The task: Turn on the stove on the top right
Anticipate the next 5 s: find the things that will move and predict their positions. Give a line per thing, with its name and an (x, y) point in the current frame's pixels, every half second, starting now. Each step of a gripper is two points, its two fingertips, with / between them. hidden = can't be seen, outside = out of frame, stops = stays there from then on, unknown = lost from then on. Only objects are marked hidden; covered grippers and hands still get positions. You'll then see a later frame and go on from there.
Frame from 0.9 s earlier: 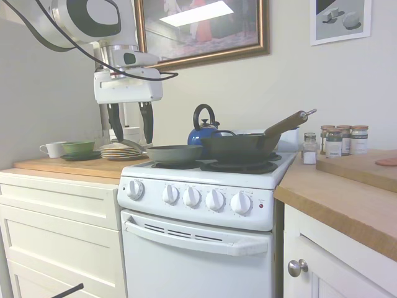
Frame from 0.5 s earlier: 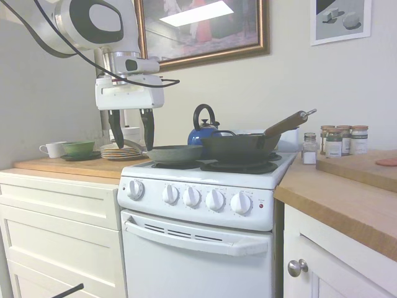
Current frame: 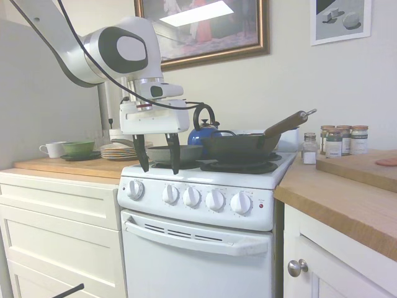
gripper: (172, 170)/(148, 168) (192, 178)/(169, 176) (198, 183)/(174, 181) (201, 184)/(186, 183) (201, 186)/(200, 186) (208, 186)/(208, 186) (215, 187)/(215, 187) (218, 192)/(218, 192) stops

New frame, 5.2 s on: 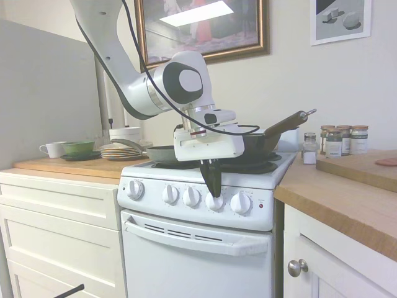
gripper: (215, 193)/(215, 193) (214, 193)/(214, 193) (202, 194)/(202, 194) (204, 201)/(204, 201) (207, 205)/(207, 205) (204, 206)/(204, 206) (201, 194)/(201, 194) (194, 180)/(194, 180) (187, 175)/(187, 175) (186, 175)/(185, 175) (193, 175)/(179, 175)

